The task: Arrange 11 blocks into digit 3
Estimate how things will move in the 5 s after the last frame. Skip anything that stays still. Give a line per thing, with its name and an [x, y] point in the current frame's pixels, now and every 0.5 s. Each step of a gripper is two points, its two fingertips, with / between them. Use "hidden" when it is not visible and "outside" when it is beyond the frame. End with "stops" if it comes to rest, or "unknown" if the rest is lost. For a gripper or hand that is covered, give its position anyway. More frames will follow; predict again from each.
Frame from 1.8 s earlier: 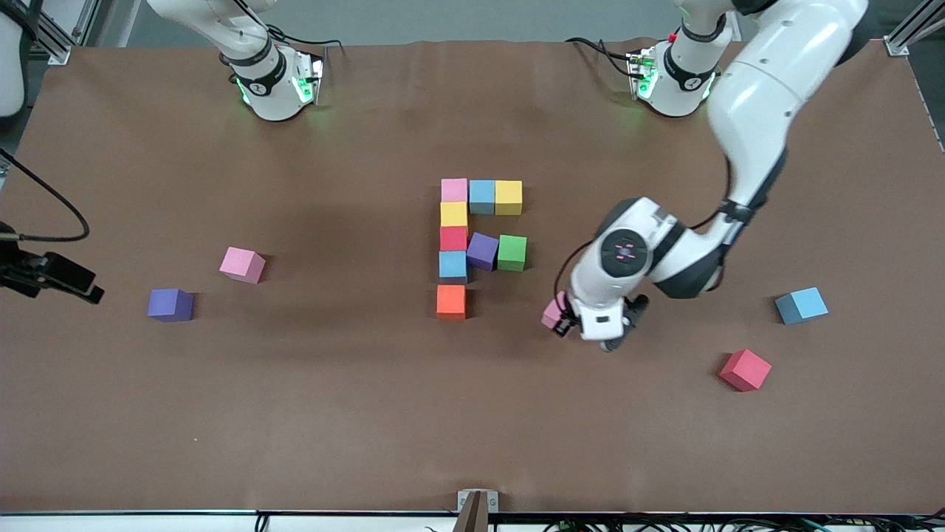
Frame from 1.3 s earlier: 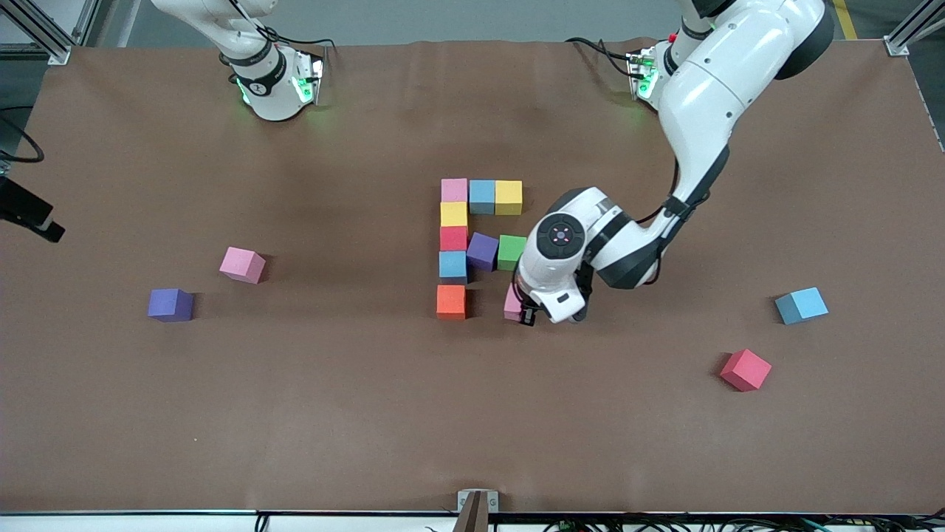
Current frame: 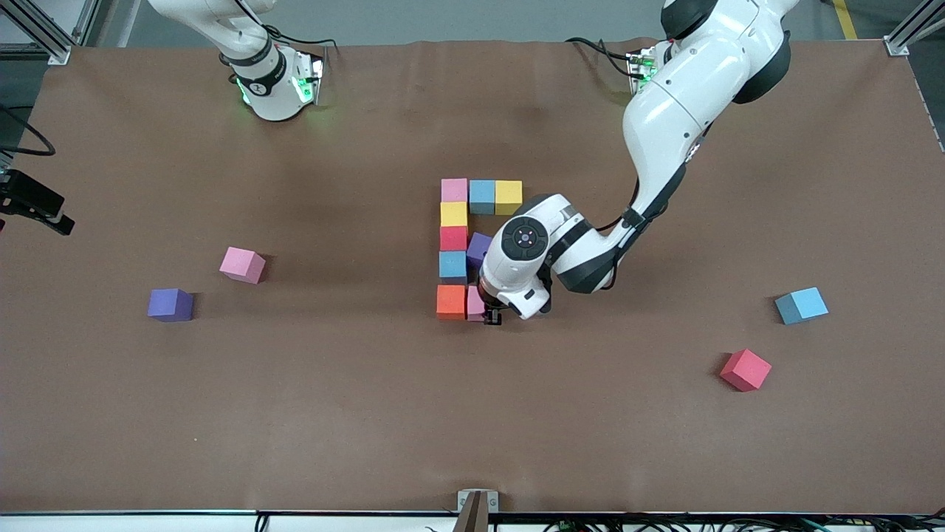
red block: [744, 369] [744, 369] [744, 369] [744, 369] [744, 369] [744, 369] [744, 369] [744, 369] [729, 370] [688, 364] [607, 328]
robot's left gripper: [486, 315]/[486, 293] [483, 320]/[483, 293] [504, 333]/[511, 292] [627, 352]/[644, 310] [703, 355]/[737, 329] [744, 366]/[779, 344] [745, 385]/[770, 356] [745, 389]/[767, 358] [742, 385]/[759, 361] [694, 380]/[707, 360] [610, 344]/[614, 319]
robot's right gripper: [5, 230]/[70, 230] [18, 232]/[82, 231] [54, 220]/[117, 216] [48, 241]/[113, 238] [50, 241]/[115, 238] [40, 246]/[105, 243] [40, 246]/[105, 244] [21, 245]/[87, 244] [12, 244]/[78, 244] outside/[65, 241] [12, 228]/[78, 227]

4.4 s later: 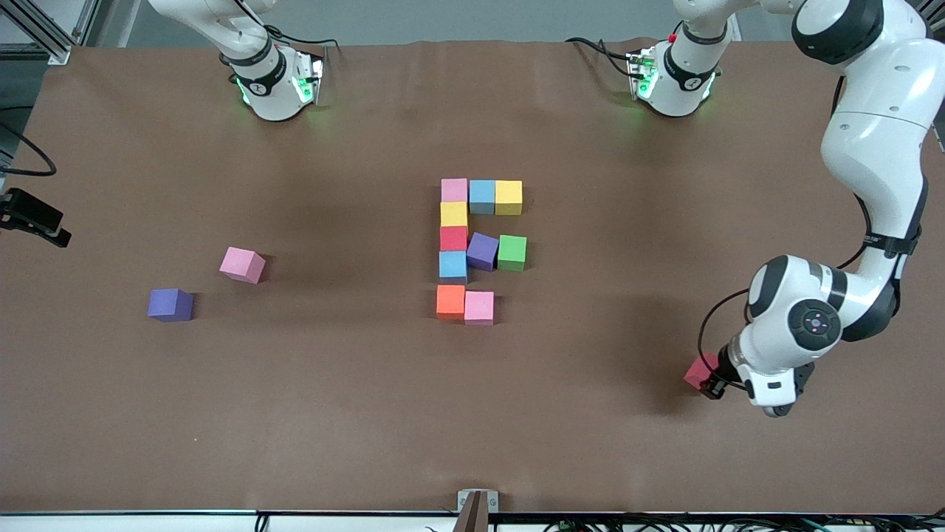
red block: [706, 372] [621, 335] [567, 310] [529, 303] [511, 302] [509, 306] stops
robot's left gripper: [705, 386]/[718, 367] [625, 351]/[632, 326] [570, 324]/[569, 300] [530, 309]/[529, 286] [518, 311]/[517, 289] [511, 316]/[511, 294] [509, 321]/[508, 297] [508, 332]/[510, 294] [540, 354]/[553, 313] [631, 363]/[666, 329] [744, 316]/[799, 294]

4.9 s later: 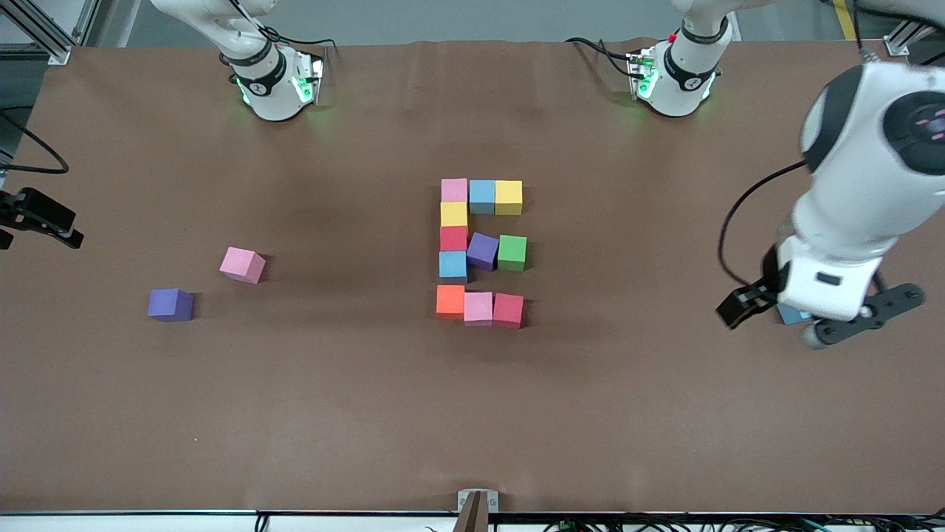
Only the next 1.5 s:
robot's left gripper: [732, 323]/[785, 299] [782, 264]/[845, 255] [768, 208]/[830, 201] [766, 193]/[828, 187]

